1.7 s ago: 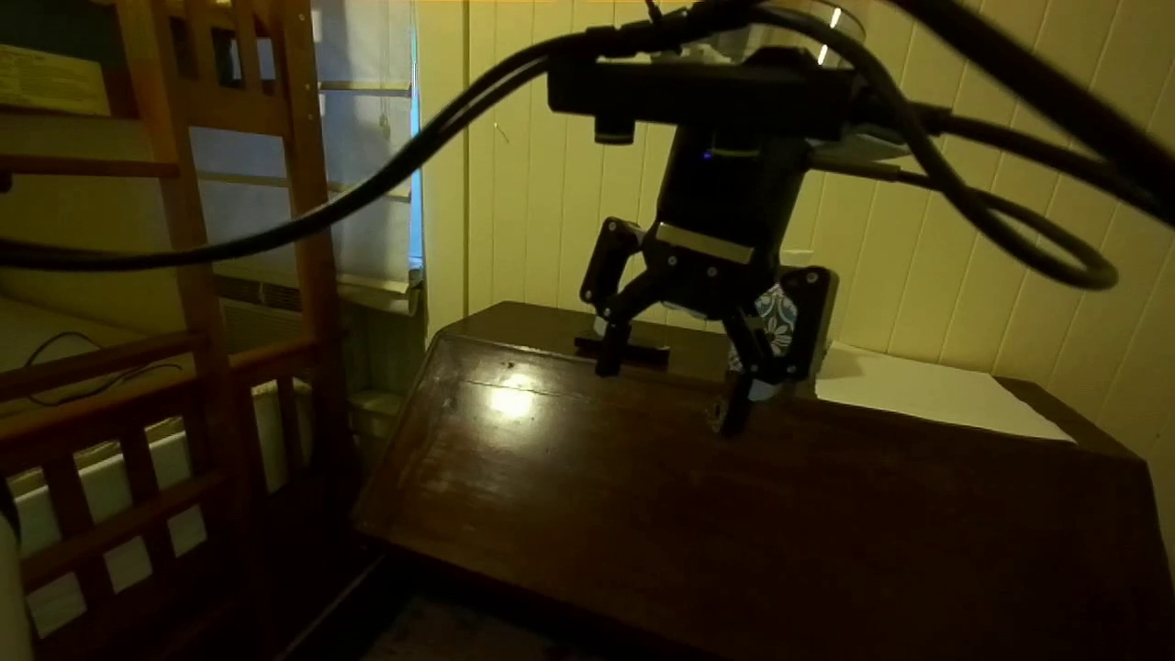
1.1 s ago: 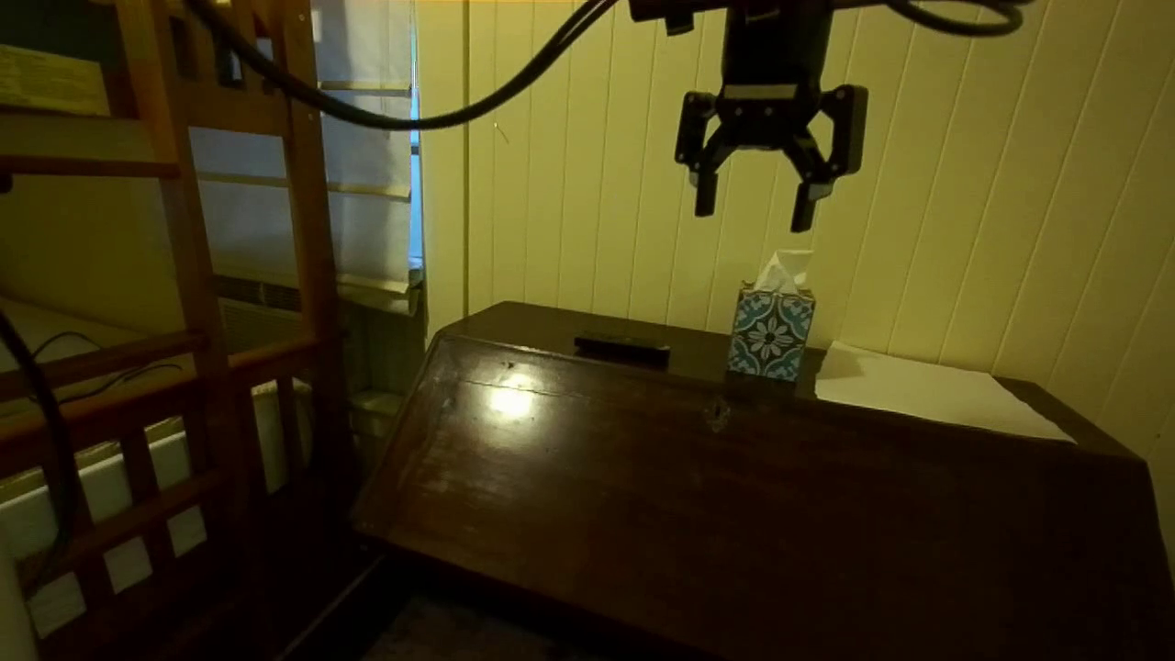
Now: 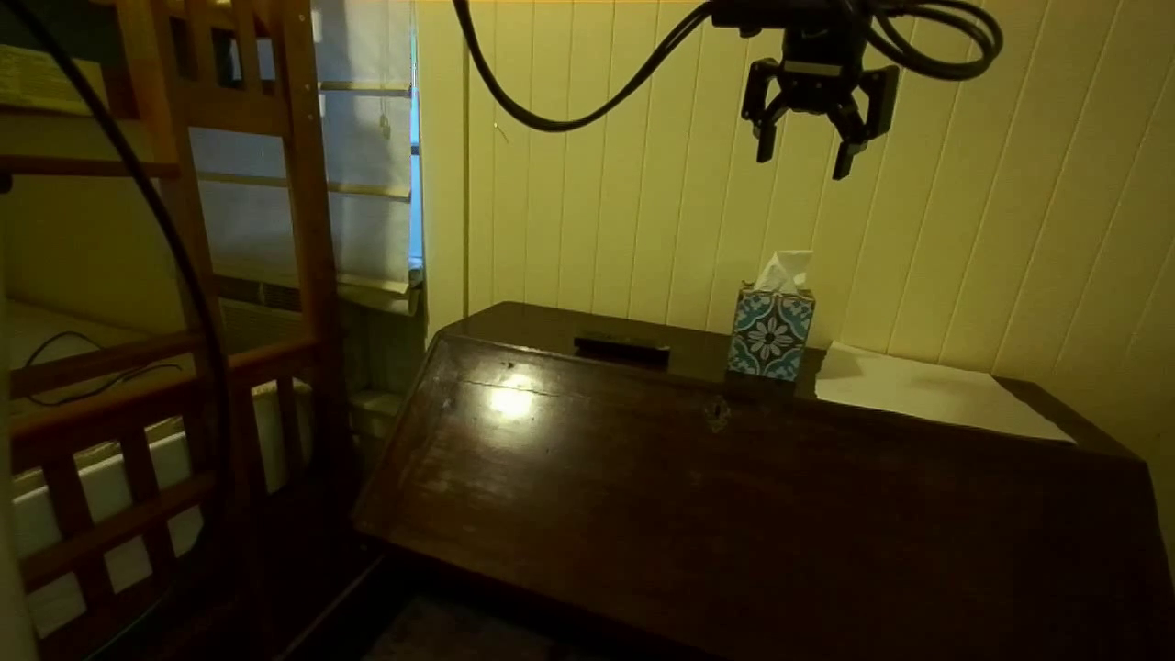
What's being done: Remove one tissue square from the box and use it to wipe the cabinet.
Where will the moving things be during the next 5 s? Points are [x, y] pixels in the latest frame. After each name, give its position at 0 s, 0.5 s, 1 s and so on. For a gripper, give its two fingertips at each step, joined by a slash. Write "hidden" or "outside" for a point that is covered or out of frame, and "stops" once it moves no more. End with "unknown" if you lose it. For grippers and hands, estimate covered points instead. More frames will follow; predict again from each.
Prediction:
white tissue: [784, 274] [784, 274] [784, 274] [784, 274] [783, 274] [783, 263] [787, 238] [789, 212] [780, 217] [769, 277] [765, 360]
gripper: [841, 178]/[771, 164] [829, 219]/[767, 203] [813, 249]/[755, 239] [793, 262]/[755, 255] [782, 267]/[774, 266] [785, 244]/[785, 243] [797, 181]/[797, 181] [799, 150]/[799, 150] [790, 146]/[790, 145] [792, 249]/[792, 249] [786, 338]/[786, 338]

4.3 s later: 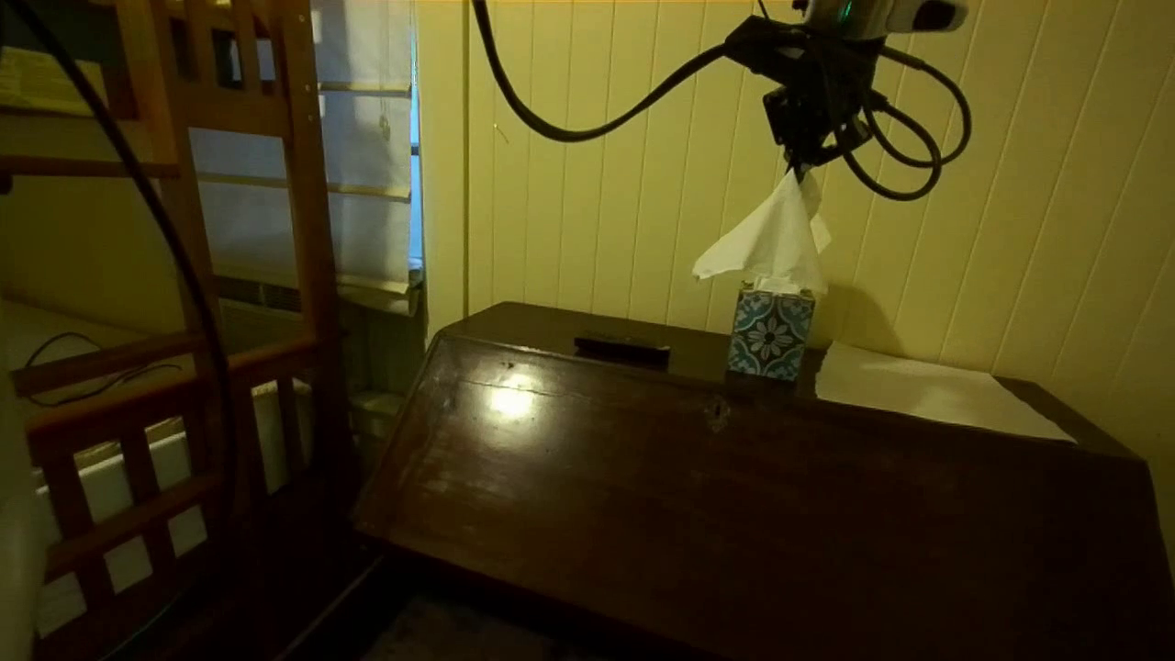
white tissue: [771, 239] [767, 321] [762, 396] [744, 443] [729, 482] [719, 483] [706, 474] [693, 466] [650, 480] [594, 506] [606, 536]
gripper: [796, 187]/[795, 187] [786, 335]/[786, 334] [788, 335]/[787, 335] [771, 394]/[771, 393] [760, 431]/[760, 430] [742, 449]/[742, 449] [734, 460]/[734, 460] [716, 435]/[716, 435] [638, 395]/[637, 395] [597, 445]/[597, 444] [644, 496]/[644, 495]

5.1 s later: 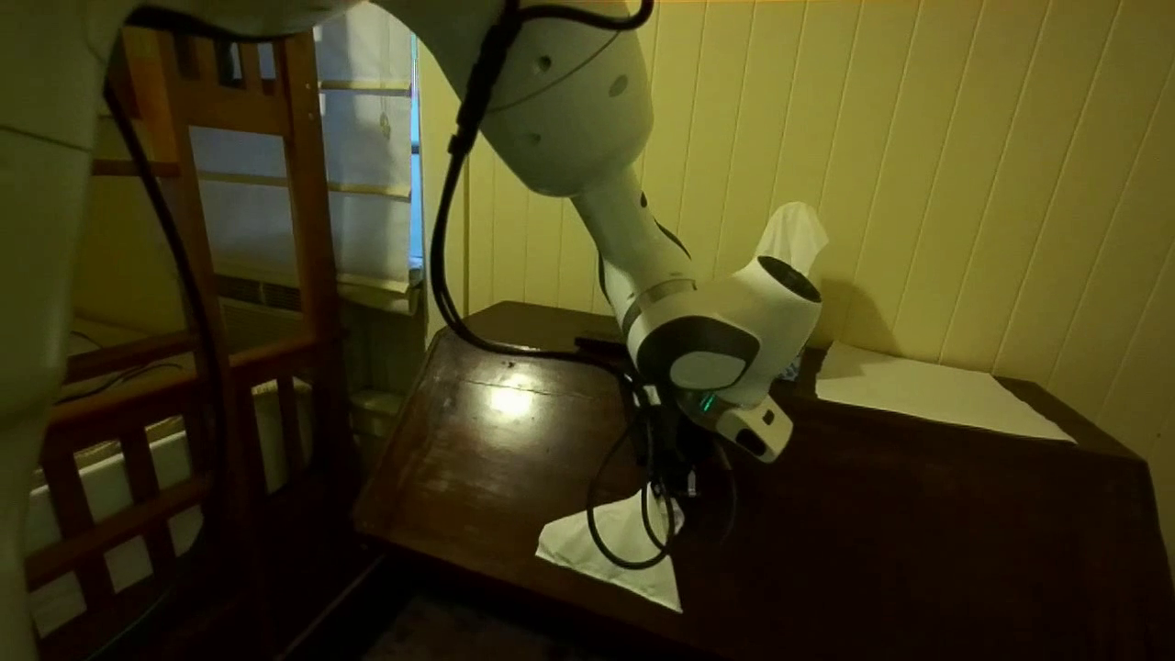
white tissue: [619, 545] [708, 521] [748, 514] [781, 509] [748, 523] [714, 509] [655, 512] [621, 545] [657, 596] [759, 565] [868, 429]
gripper: [652, 497]/[652, 496] [741, 475]/[741, 474] [820, 447]/[820, 447] [823, 473]/[823, 472] [787, 485]/[787, 485] [745, 457]/[745, 456] [675, 435]/[675, 434] [637, 488]/[637, 487] [690, 553]/[690, 552] [782, 545]/[781, 544] [929, 361]/[929, 360]

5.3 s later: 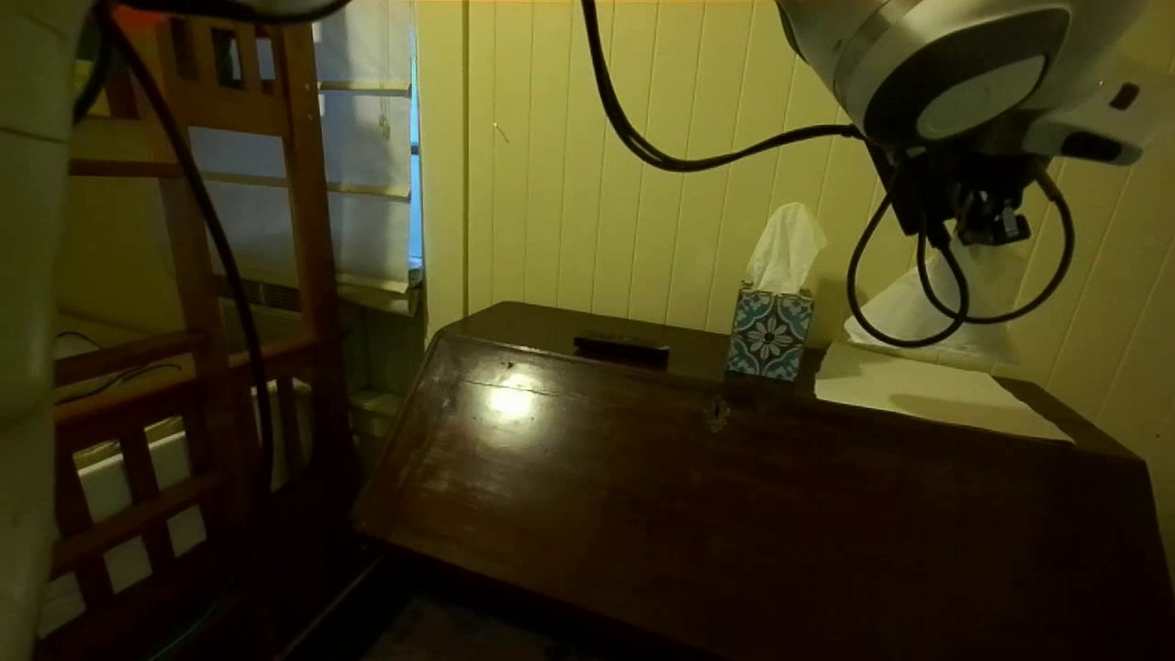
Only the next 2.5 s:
white tissue: [936, 312] [917, 326] [881, 322] [884, 360] [894, 378] [894, 378]
gripper: [965, 245]/[965, 244] [950, 260]/[950, 259] [902, 270]/[902, 270] [912, 313]/[908, 299] [924, 283]/[903, 242] [925, 212]/[872, 165]

